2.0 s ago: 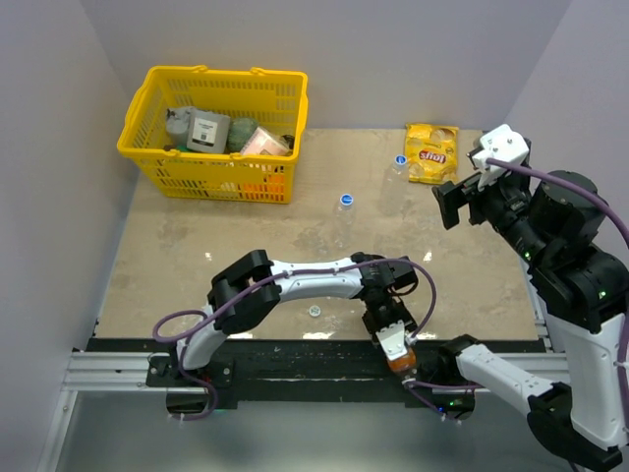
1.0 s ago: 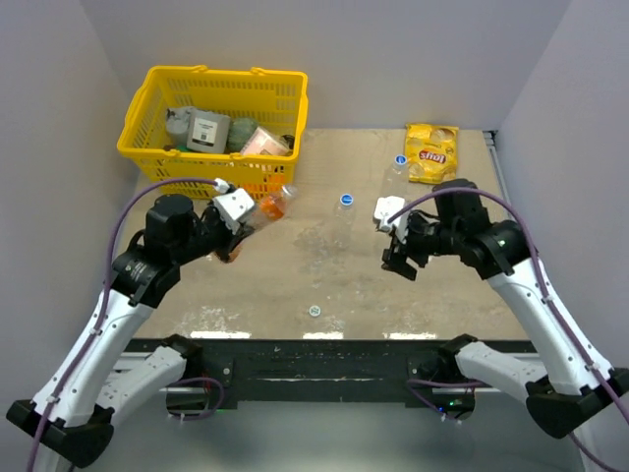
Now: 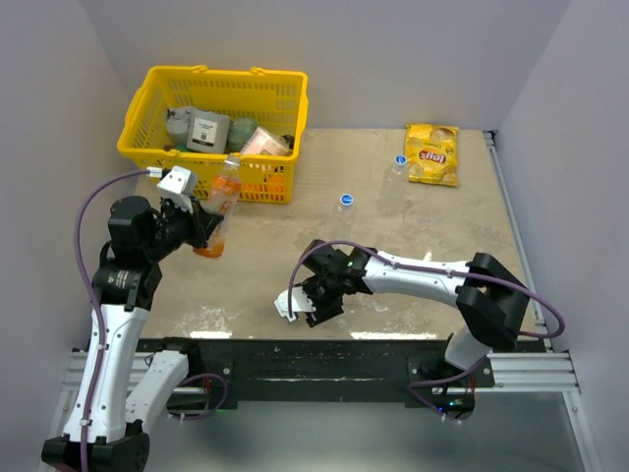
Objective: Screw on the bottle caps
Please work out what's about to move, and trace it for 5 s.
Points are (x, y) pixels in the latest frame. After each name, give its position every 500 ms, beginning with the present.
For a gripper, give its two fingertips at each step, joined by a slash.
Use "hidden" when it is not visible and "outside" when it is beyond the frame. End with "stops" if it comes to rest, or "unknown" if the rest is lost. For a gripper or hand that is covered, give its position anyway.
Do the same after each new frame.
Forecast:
orange-labelled plastic bottle: (219, 209) (221, 209) (222, 210) (223, 211) (227, 216) (231, 220) (235, 215) (232, 205) (230, 204) (229, 203) (229, 197)
white bottle cap: hidden hidden hidden hidden hidden (302, 212) (290, 203) (281, 196) (277, 189) (273, 186) (271, 178)
robot's left gripper: (220, 214)/(221, 214) (222, 214)/(222, 214) (223, 215)/(223, 216) (224, 217)/(224, 217) (228, 224)/(229, 224) (232, 221)/(232, 222) (230, 216)/(230, 217) (229, 207)/(230, 208) (228, 206)/(229, 207) (227, 206)/(227, 207) (226, 199)/(227, 200)
robot's right gripper: (320, 317)/(310, 300) (317, 319)/(307, 304) (319, 318)/(310, 307) (317, 318)/(310, 309) (303, 288)/(300, 277) (303, 218)/(305, 203) (290, 209)/(293, 196) (280, 203)/(283, 191) (277, 196)/(281, 185) (272, 193)/(275, 182) (270, 186)/(273, 177)

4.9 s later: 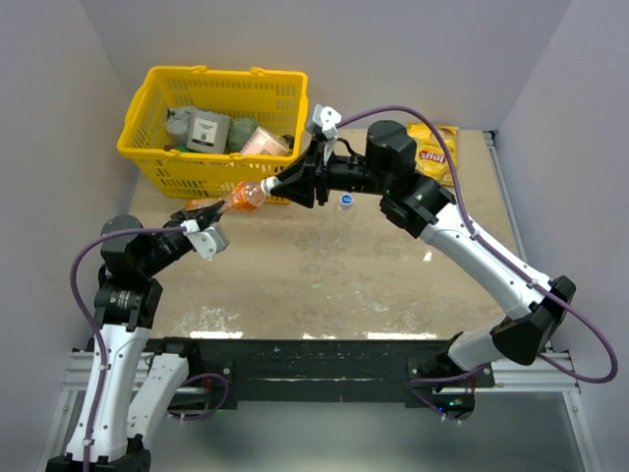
orange-labelled plastic bottle: (227, 201) (235, 188) (221, 184) (212, 179) (210, 176) (214, 170) (250, 197) (270, 216) (272, 221) stops
white bottle cap: (270, 184) (274, 163) (265, 163) (260, 161) (261, 157) (262, 147) (298, 181) (319, 208) (322, 217) stops
robot's left gripper: (226, 203)/(226, 203) (234, 191)/(235, 192) (218, 184)/(219, 185) (212, 173)/(213, 174) (213, 179)/(214, 180) (203, 156)/(204, 156) (255, 214)/(255, 215) (268, 221)/(268, 222) stops
robot's right gripper: (271, 191)/(274, 180) (272, 170)/(278, 162) (266, 169)/(271, 162) (260, 161)/(265, 155) (262, 164)/(267, 160) (283, 143)/(298, 128) (346, 199)/(351, 161) (345, 221)/(341, 190) (335, 233)/(326, 207) (328, 229)/(320, 211) (327, 228)/(320, 213)

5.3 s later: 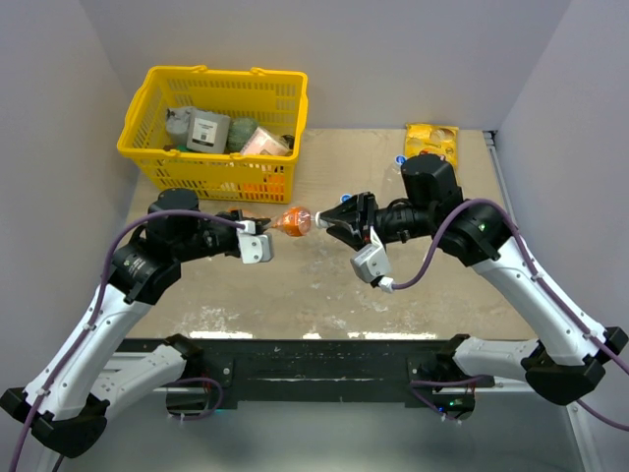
orange-labelled plastic bottle: (272, 222) (272, 221) (272, 220) (271, 217) (262, 202) (268, 200) (275, 214) (273, 231) (278, 233) stops
white bottle cap: (322, 220) (322, 219) (321, 217) (320, 214) (310, 196) (321, 199) (326, 212) (321, 225) (327, 230) stops
robot's left gripper: (270, 221)/(270, 222) (270, 221)/(271, 222) (270, 221)/(270, 221) (270, 220)/(270, 221) (260, 200)/(260, 201) (264, 197)/(264, 198) (259, 217)/(259, 218) (270, 234)/(270, 234) stops
robot's right gripper: (326, 229)/(321, 217) (325, 229)/(319, 217) (323, 226)/(317, 213) (321, 223)/(316, 212) (306, 205)/(303, 190) (290, 195)/(291, 185) (320, 135)/(323, 124) (354, 227)/(352, 202) (342, 233)/(332, 207) (336, 235)/(328, 217) (334, 236)/(326, 220)

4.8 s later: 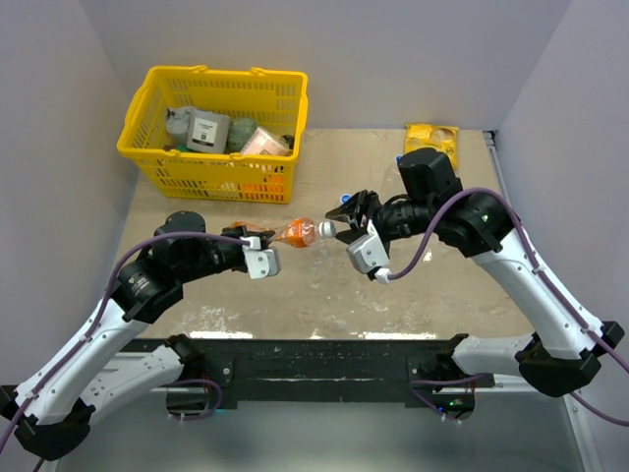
orange-labelled plastic bottle: (278, 233) (278, 231) (275, 223) (259, 214) (247, 218) (246, 212) (249, 204) (251, 201) (285, 176) (393, 169) (406, 236)
white bottle cap: (327, 230) (327, 227) (323, 219) (307, 206) (292, 203) (287, 188) (290, 178) (287, 175) (303, 151) hidden hidden
robot's left gripper: (274, 233)/(274, 234) (275, 231)/(275, 232) (271, 223)/(272, 224) (263, 207)/(263, 207) (245, 221)/(246, 221) (242, 214)/(242, 215) (246, 205)/(247, 206) (248, 204)/(248, 205) (243, 198)/(269, 235) (254, 196)/(279, 232) (253, 198)/(279, 233)
robot's right gripper: (335, 235)/(326, 217) (332, 235)/(325, 221) (325, 229)/(320, 215) (296, 211)/(296, 206) (310, 172)/(316, 154) (302, 189)/(308, 170) (286, 189)/(293, 173) (281, 182)/(283, 177) (306, 156)/(310, 145) (410, 151)/(420, 142) (405, 222)/(412, 214)

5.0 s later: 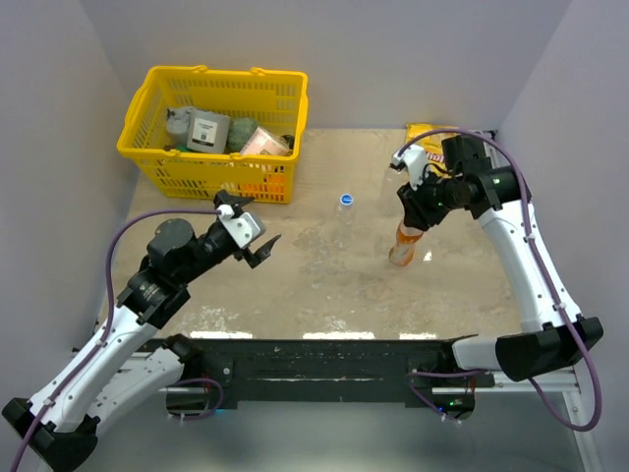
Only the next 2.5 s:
orange-labelled plastic bottle: (407, 237) (391, 229) (390, 232) stops
robot's right gripper: (407, 222)/(414, 213) (394, 216)/(400, 208) (391, 220)/(398, 212) (386, 223)/(400, 208) (383, 225)/(403, 204) (382, 194)/(407, 169)

